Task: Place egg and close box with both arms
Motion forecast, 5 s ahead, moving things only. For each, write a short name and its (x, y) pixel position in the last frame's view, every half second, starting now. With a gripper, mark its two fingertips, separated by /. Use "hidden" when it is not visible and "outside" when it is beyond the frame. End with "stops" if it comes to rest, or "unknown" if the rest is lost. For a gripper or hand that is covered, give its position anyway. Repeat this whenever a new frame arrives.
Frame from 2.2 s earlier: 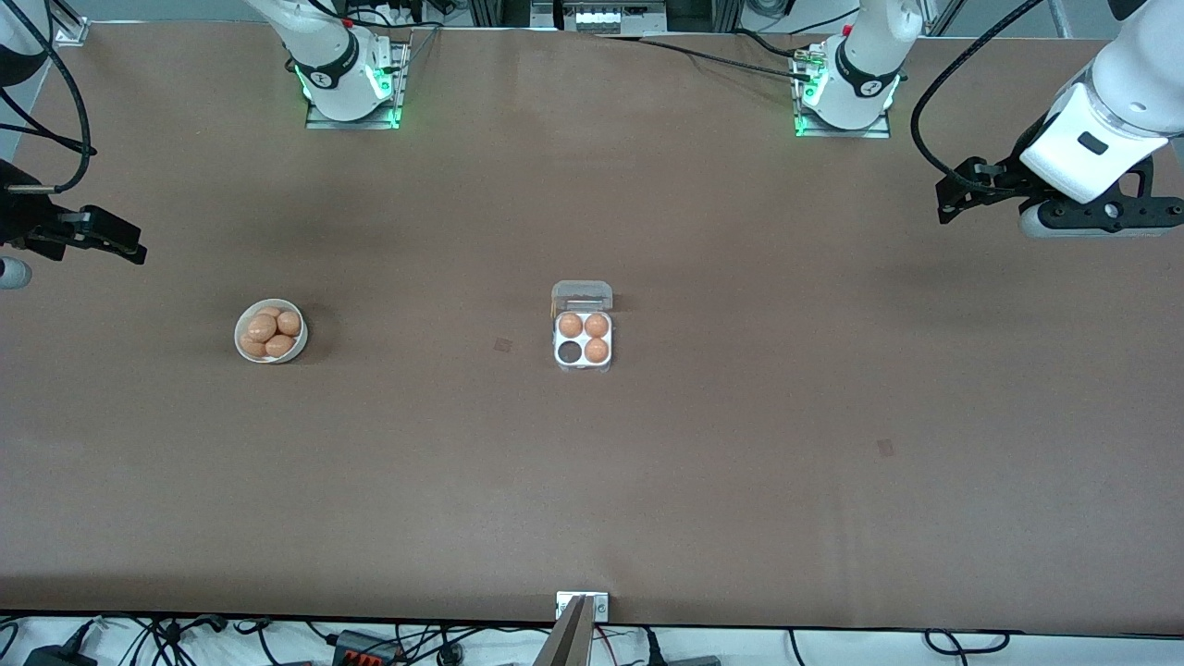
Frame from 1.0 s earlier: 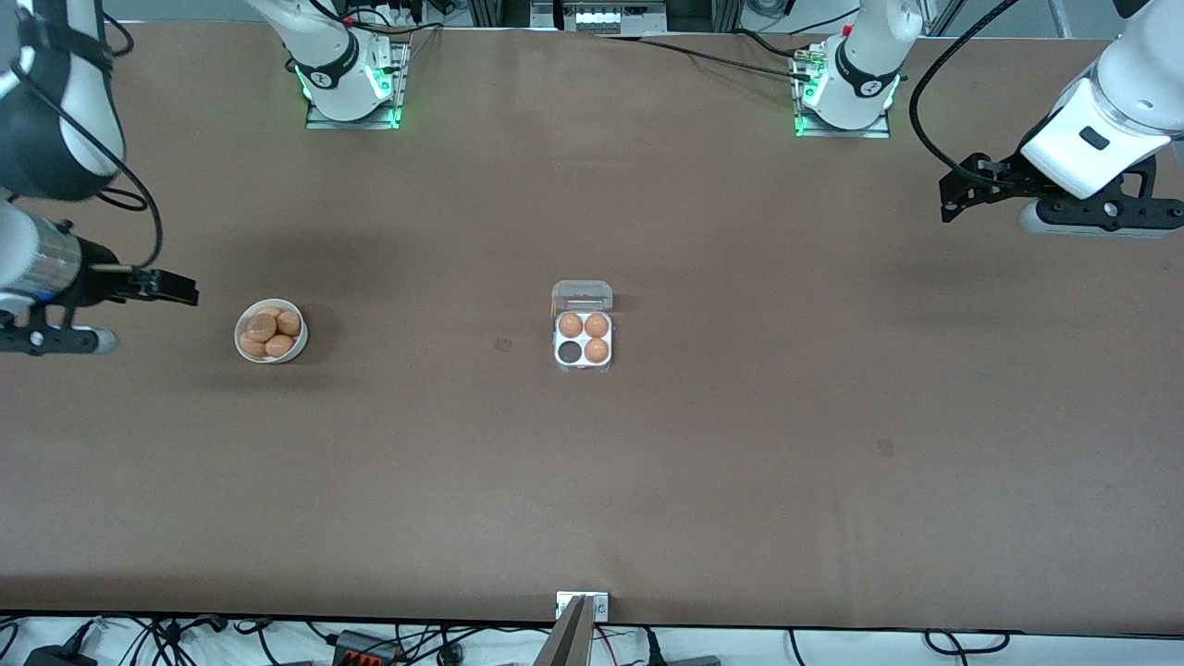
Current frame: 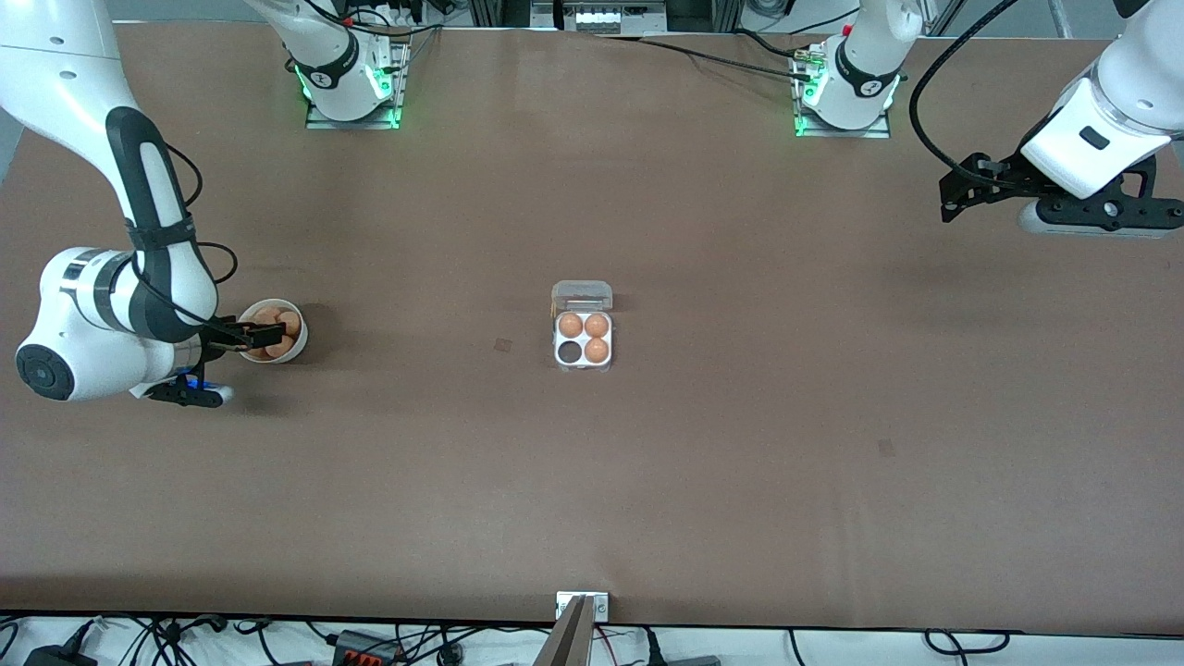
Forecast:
brown egg: (261, 327) (261, 327) (261, 327) (262, 336) (290, 356) (442, 366) (534, 357) (550, 354) (566, 352) stops
robot's right gripper: (234, 321)/(280, 327) (236, 323)/(282, 330) (252, 324)/(275, 328) (244, 328)/(267, 331) (292, 361)/(318, 357) (422, 370)/(448, 363) (522, 356)/(548, 352) (556, 356)/(581, 354) (555, 357)/(580, 354) (534, 357)/(585, 355) (373, 359)/(434, 365)

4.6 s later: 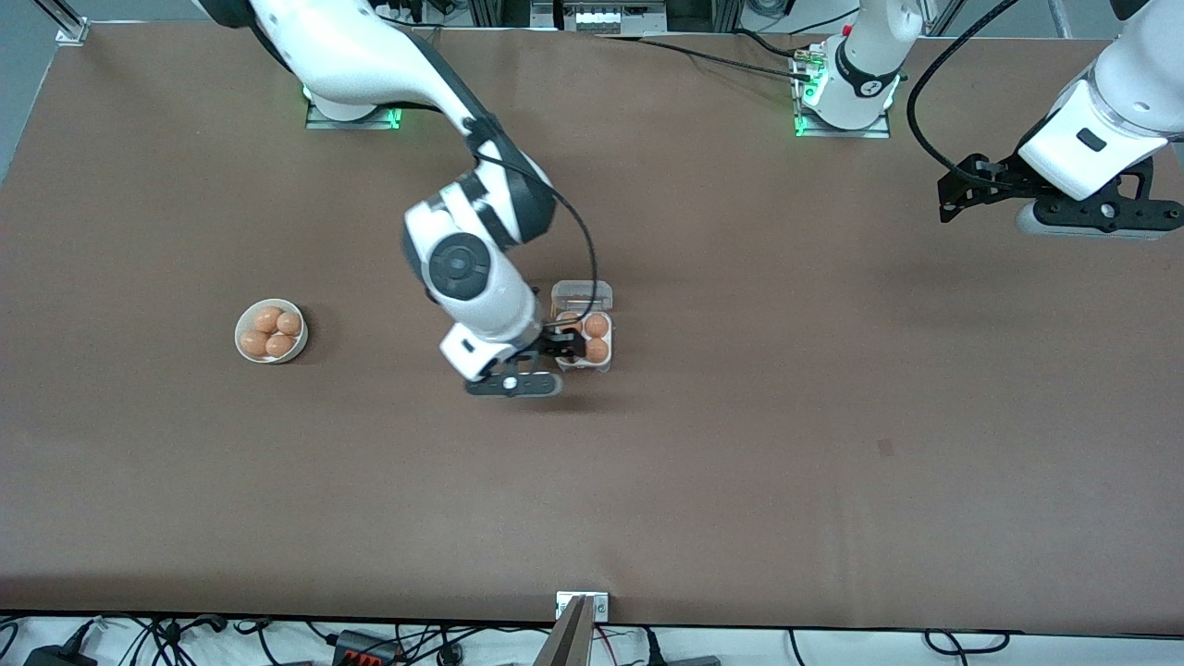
robot's left gripper: (944, 215)/(1019, 218) (933, 216)/(1007, 220) (942, 230)/(995, 233) (956, 229)/(959, 229) (884, 190)/(885, 190) (750, 202)/(751, 202) (631, 204)/(632, 204) (601, 240)/(602, 240) (584, 280)/(584, 280) (593, 312)/(594, 312) (644, 305)/(644, 305)
robot's right gripper: (514, 360)/(568, 359) (322, 354)/(384, 362) (157, 351)/(226, 356) (75, 335)/(147, 342) (66, 300)/(140, 305) (88, 258)/(159, 262) (85, 254)/(156, 256) (81, 253)/(153, 256) stops

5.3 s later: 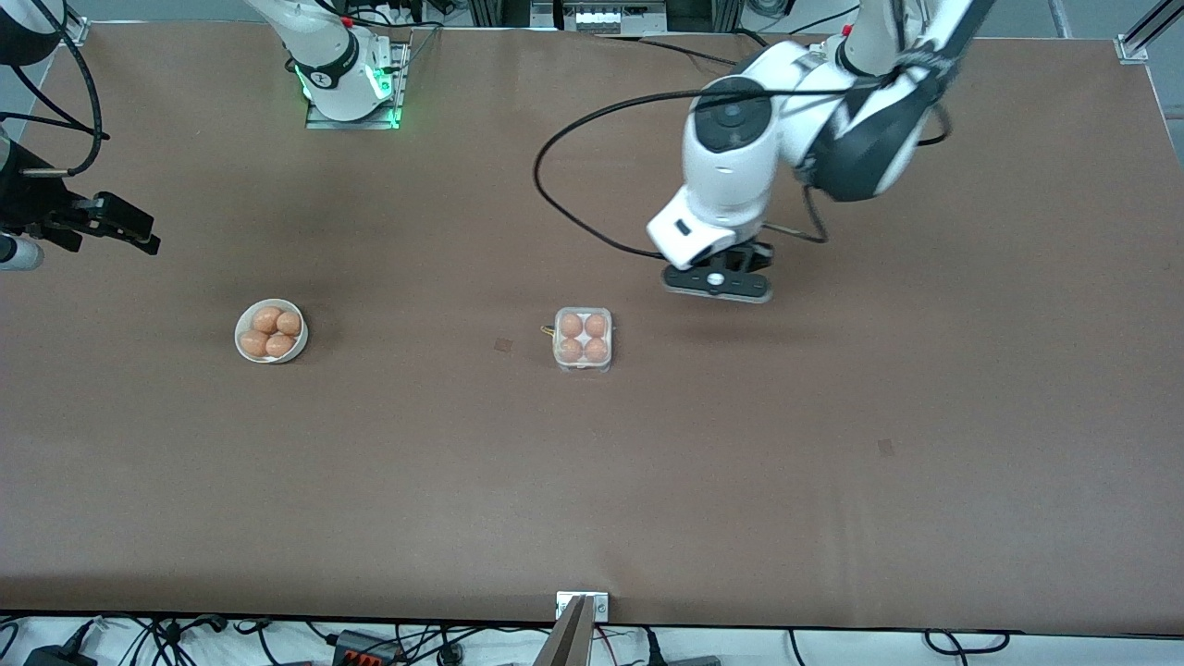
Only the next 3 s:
robot's left gripper: (716, 277)/(717, 277) (850, 261)/(851, 261) (943, 220)/(975, 226) (942, 204)/(1015, 217) (955, 231)/(1030, 242) (957, 221)/(1034, 231) (957, 220)/(1034, 231)

